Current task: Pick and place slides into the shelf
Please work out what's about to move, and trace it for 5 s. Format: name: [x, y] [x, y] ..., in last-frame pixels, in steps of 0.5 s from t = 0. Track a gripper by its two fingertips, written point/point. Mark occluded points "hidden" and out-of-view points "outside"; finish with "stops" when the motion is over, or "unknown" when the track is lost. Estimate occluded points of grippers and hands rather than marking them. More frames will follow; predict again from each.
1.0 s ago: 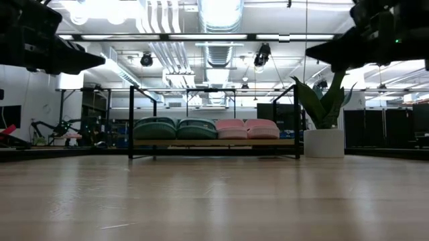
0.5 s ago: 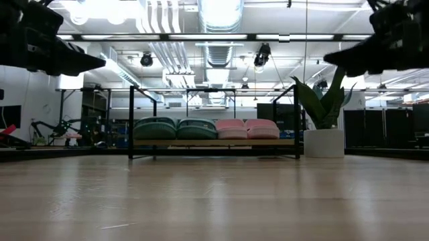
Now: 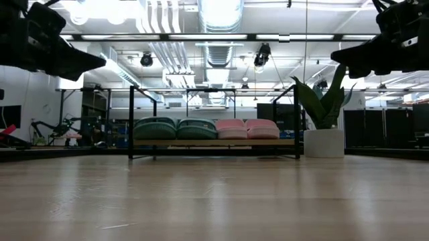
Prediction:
robot's left gripper: [103, 65]/[103, 65] [97, 57]/[97, 57] stops

